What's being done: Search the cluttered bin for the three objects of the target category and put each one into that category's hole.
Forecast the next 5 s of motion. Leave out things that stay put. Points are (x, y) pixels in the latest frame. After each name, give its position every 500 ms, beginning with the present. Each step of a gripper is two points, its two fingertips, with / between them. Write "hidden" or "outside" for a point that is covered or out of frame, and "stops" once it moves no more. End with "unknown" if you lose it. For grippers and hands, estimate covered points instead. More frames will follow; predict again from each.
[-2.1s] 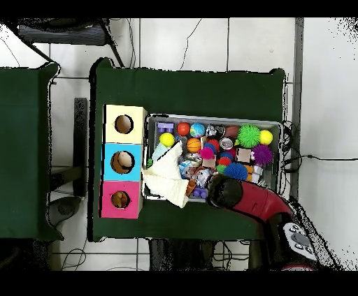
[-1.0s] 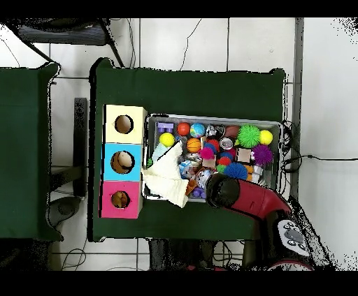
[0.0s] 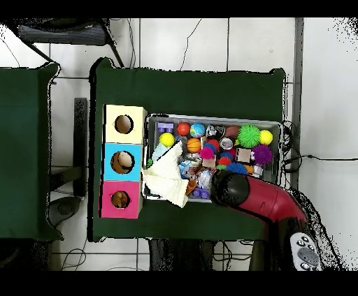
blue spiky ball: (235, 173) (235, 173) (236, 172) (237, 170) (238, 166) (240, 163) (241, 163) (242, 165) (241, 166) (238, 167) (236, 167)
robot gripper: (215, 183)/(225, 185) (216, 183)/(226, 186) (216, 183)/(226, 185) (217, 179)/(227, 182) (218, 175)/(228, 177) (220, 170)/(230, 173) (221, 169)/(231, 171) (221, 169)/(232, 171) (224, 172)/(234, 174) (230, 175)/(241, 178) (236, 179)/(246, 181)

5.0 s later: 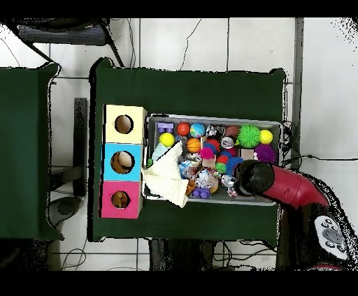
blue spiky ball: (236, 168) (234, 170) (234, 169) (234, 168) (235, 168) (237, 168) (238, 168) (238, 167) (240, 167) (248, 161) (256, 160)
striped fuzzy toy: (224, 160) (224, 160) (224, 160) (224, 160) (224, 160) (224, 160) (224, 160) (224, 160) (225, 159) (232, 154) (240, 151)
robot gripper: (237, 179)/(247, 182) (235, 184)/(245, 186) (235, 184)/(245, 186) (235, 184)/(245, 187) (228, 186)/(238, 188) (211, 187)/(222, 189) (201, 187)/(211, 190) (200, 187)/(211, 189) (203, 184)/(213, 186) (214, 176)/(225, 178) (222, 173)/(232, 175)

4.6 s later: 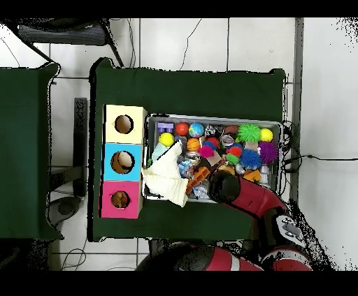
blue spiky ball: (250, 159) (257, 160) (257, 162) (250, 165) stops
striped fuzzy toy: (234, 153) (242, 150) (239, 154) (232, 156) stops
crushed blue and silver can: (186, 168) (186, 168) (186, 168) (186, 168) (186, 168) (186, 168) hidden hidden hidden (191, 173) (193, 173)
robot gripper: (217, 174)/(227, 176) (224, 172)/(234, 175) (223, 180)/(233, 182) (217, 187)/(227, 189) (207, 185)/(217, 188) (197, 180)/(208, 182) (185, 169)/(194, 172) (182, 165)/(190, 169) (181, 173)/(190, 177) (173, 182)/(182, 185) (170, 184)/(179, 188)

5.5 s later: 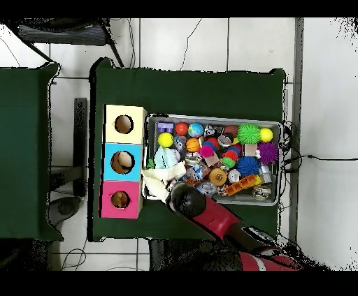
cream cloth: (162, 181) (163, 181) (165, 182) (169, 182) (173, 181) (178, 180) (188, 179) (199, 178) (205, 176) (213, 172) (218, 167)
light blue cloth: (165, 159) (166, 159) (167, 160) (170, 160) (172, 160) (175, 161) (180, 163) (184, 165) stops
crushed blue and silver can: (195, 173) (196, 172) (199, 168) (201, 166) (203, 164) (206, 163) hidden hidden hidden hidden hidden
robot gripper: (171, 184)/(180, 188) (173, 183)/(182, 187) (178, 182)/(187, 185) (184, 181)/(193, 185) (189, 179)/(198, 183) (195, 176)/(204, 180) (205, 173)/(214, 177) (213, 171)/(222, 175) (217, 166)/(226, 170) (220, 158)/(229, 162) (226, 147)/(235, 151)

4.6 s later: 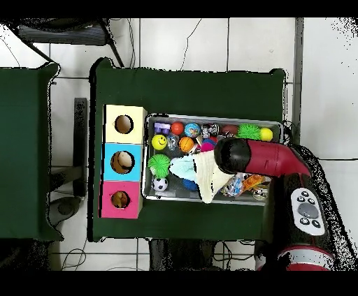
cream cloth: (214, 171) (218, 167) (218, 167) (218, 167) (220, 169) stops
crushed blue and silver can: hidden hidden hidden hidden hidden hidden hidden hidden hidden (210, 203) (196, 203)
robot gripper: (221, 157)/(230, 161) (227, 146)/(236, 150) (222, 150)/(231, 154) (222, 157)/(231, 161) (224, 163)/(233, 166) (226, 165)/(235, 168) (228, 168)/(237, 170) (230, 174)/(239, 176) (223, 189)/(231, 192) (205, 206)/(212, 209) (190, 207)/(198, 210)

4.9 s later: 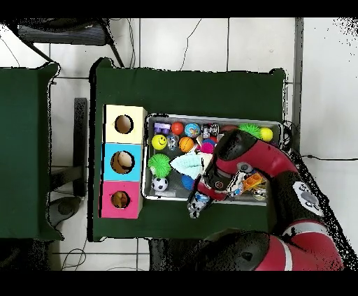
cream cloth: (223, 169) (224, 169) (225, 169) (225, 168) (230, 157) stops
light blue cloth: (189, 166) (187, 157) (188, 154) (189, 151) (202, 130) (194, 144) (194, 147) (193, 145) (194, 142) (193, 145) (192, 146)
crushed blue and silver can: (196, 206) (195, 177) (195, 173) (196, 170) (204, 149) (210, 124) (200, 123) (199, 127) (205, 133) (205, 138) (205, 142)
robot gripper: (190, 210)/(198, 213) (191, 177)/(199, 181) (191, 172)/(199, 177) (192, 168)/(199, 174) (200, 148)/(206, 145) (204, 123)/(214, 124) (194, 120)/(205, 121) (193, 123)/(205, 124) (200, 128)/(211, 130) (199, 134)/(211, 136) (199, 137)/(211, 139)

